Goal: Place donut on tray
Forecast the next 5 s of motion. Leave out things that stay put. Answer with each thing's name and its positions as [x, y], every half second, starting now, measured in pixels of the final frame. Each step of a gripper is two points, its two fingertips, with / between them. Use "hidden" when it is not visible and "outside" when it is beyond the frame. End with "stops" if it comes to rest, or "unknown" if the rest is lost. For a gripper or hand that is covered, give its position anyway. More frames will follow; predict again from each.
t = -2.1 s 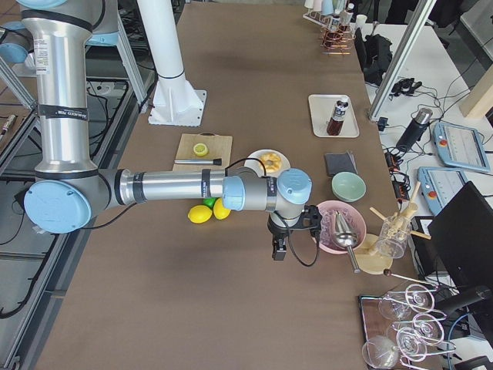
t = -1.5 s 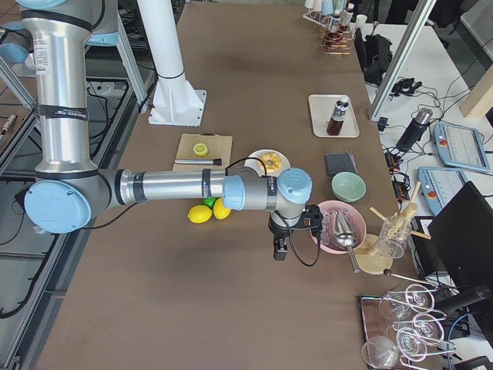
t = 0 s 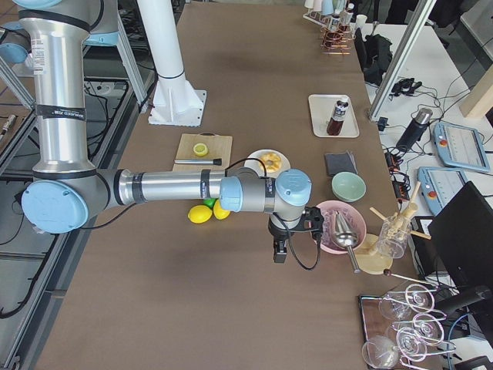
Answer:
robot's right gripper: [276, 231]/[277, 258] [276, 231]/[277, 258] [277, 228]/[278, 255] [274, 221]/[276, 247] [273, 218]/[275, 244] [277, 219]/[280, 244] [275, 206]/[276, 230] [272, 176]/[273, 197] [261, 178]/[263, 197] stops

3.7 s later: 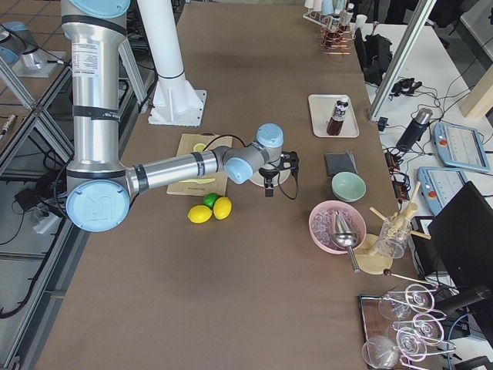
white round plate: [267, 168] [267, 168] [267, 168] [267, 167] [269, 161] [271, 155] [273, 146] [276, 126] [280, 107] [280, 94] [277, 86]
robot's left gripper: outside outside outside outside outside outside outside outside [293, 9]/[294, 11] [286, 30]/[287, 32] [280, 48]/[281, 52]
robot's right gripper: [267, 175]/[268, 195] [260, 178]/[262, 196] [261, 176]/[263, 194] [262, 181]/[263, 192] [262, 185]/[262, 187] [268, 178]/[268, 179] [277, 166]/[277, 166] [283, 143]/[283, 143] [280, 121]/[280, 122] [277, 106]/[277, 107] [273, 98]/[273, 99]

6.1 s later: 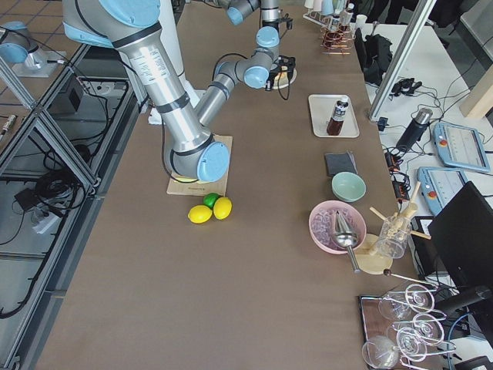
white round plate: [276, 76] [276, 74] [276, 73] [276, 72] [275, 71] [274, 74] [273, 76] [271, 67] [283, 68] [297, 71] [311, 73]
golden twisted donut: [277, 74] [277, 73] [277, 71] [277, 70] [276, 70] [275, 72] [273, 74] [269, 66] [280, 67] [294, 70] [308, 72]
robot's left gripper: [271, 60]/[270, 64] [270, 62]/[270, 63] [270, 63]/[270, 64] [270, 63]/[270, 64] [270, 63]/[270, 63] [270, 63]/[270, 63] [271, 65]/[271, 65] [269, 59]/[269, 59] [274, 45]/[274, 46] [287, 51]/[287, 52] [298, 63]/[299, 63]
robot's right gripper: [271, 89]/[271, 89] [271, 88]/[271, 89] [271, 86]/[271, 87] [271, 86]/[271, 87] [272, 85]/[272, 86] [273, 74]/[270, 85] [275, 69]/[270, 86] [284, 85]/[277, 103] [283, 135]/[278, 154] [279, 178]/[279, 198] [275, 206]/[278, 228]

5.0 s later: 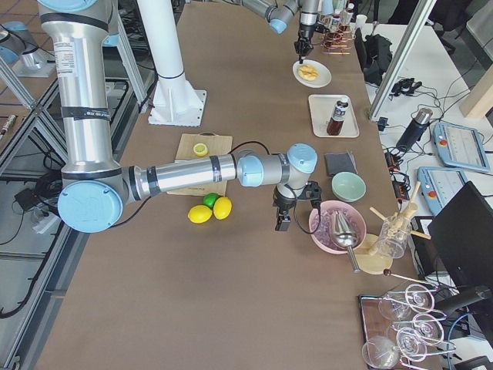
white round plate: [312, 73] [320, 85] [327, 97] [329, 101] [331, 103] stops
golden twisted donut: [308, 72] [316, 85] [324, 97] [326, 101] [328, 104] stops
robot's left gripper: [299, 64]/[299, 64] [305, 82]/[306, 83] [310, 92]/[310, 92] [315, 94]/[316, 94] [317, 96]/[318, 96] [314, 96]/[321, 97] [312, 84]/[321, 88] [316, 61]/[321, 66] [311, 24]/[313, 29] outside/[298, 3] outside
robot's right gripper: [275, 207]/[278, 229] [268, 221]/[271, 245] [265, 239]/[269, 265] [266, 240]/[270, 267] [268, 239]/[272, 266] [268, 237]/[272, 264] [269, 238]/[273, 264] [269, 237]/[273, 264] [270, 234]/[274, 261] stops

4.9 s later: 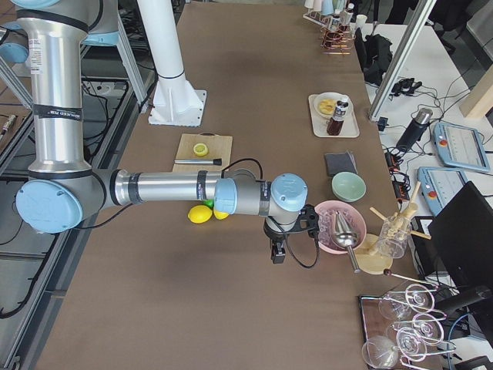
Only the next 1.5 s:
robot's right gripper: [270, 230]/[274, 257] [271, 231]/[276, 258] [269, 238]/[272, 266] [269, 240]/[272, 268]

